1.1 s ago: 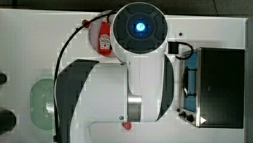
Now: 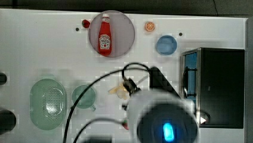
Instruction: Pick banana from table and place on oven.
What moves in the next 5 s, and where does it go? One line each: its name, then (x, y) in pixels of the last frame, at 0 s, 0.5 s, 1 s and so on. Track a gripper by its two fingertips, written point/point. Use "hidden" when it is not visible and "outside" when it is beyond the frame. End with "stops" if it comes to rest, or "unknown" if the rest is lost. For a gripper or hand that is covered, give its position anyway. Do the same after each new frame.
peeled yellow banana: (120, 90) (120, 90) (120, 90) hidden hidden (124, 78) (134, 72) (152, 62) (185, 67) (221, 75) (234, 81)
gripper: (150, 112)/(133, 89) (140, 101)/(128, 85) (134, 90)/(122, 77) (128, 100)/(117, 89) (122, 95)/(117, 89) (123, 87)/(118, 82) (125, 84)/(119, 78) (147, 82)/(140, 72) (193, 88)/(187, 80) (226, 99)/(219, 92) (230, 102)/(222, 97)

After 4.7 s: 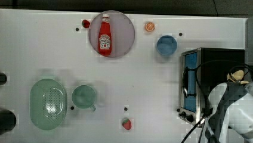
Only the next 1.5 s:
peeled yellow banana: (237, 79) (231, 83) (224, 86) (218, 90)
gripper: (236, 98)/(229, 92) (231, 105)/(218, 97) (251, 95)/(230, 83) (245, 95)/(221, 82)

